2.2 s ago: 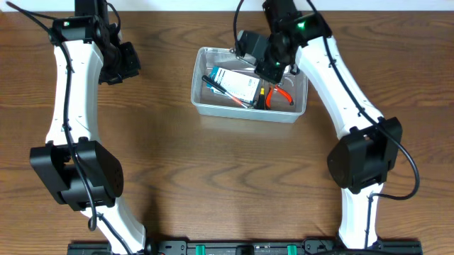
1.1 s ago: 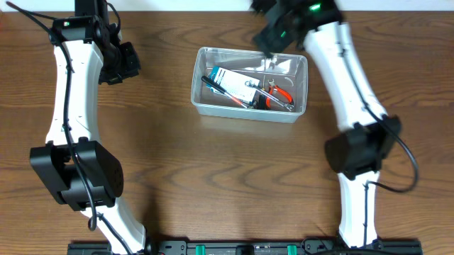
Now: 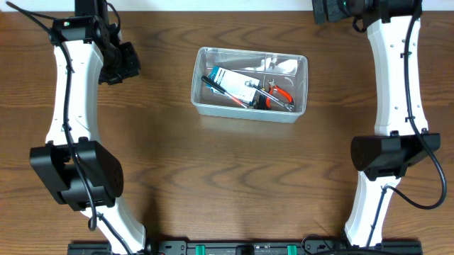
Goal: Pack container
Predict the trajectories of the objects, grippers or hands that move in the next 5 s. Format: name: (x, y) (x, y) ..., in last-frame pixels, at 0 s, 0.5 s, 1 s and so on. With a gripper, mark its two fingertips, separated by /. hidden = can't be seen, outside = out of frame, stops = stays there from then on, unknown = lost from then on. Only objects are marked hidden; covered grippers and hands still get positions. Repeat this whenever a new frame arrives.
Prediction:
robot's right gripper: (315, 5)/outside (315, 5)/outside outside (398, 23)/outside (382, 99)/(451, 89) (341, 129)/(388, 126) (332, 136)/(373, 134) (324, 142)/(362, 138) (328, 141)/(367, 139) stops

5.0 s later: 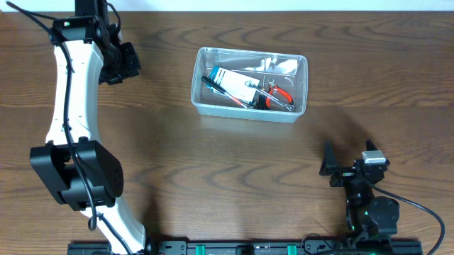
robot's left gripper: (126, 77)/(135, 73) (126, 77)/(135, 73) (124, 75)/(133, 72) (96, 9)/(106, 6) (17, 33)/(38, 33) (23, 153)/(45, 152) (75, 126)/(91, 125) (111, 131)/(122, 129) (127, 140)/(137, 139) (130, 143)/(140, 142) (133, 144)/(143, 143)

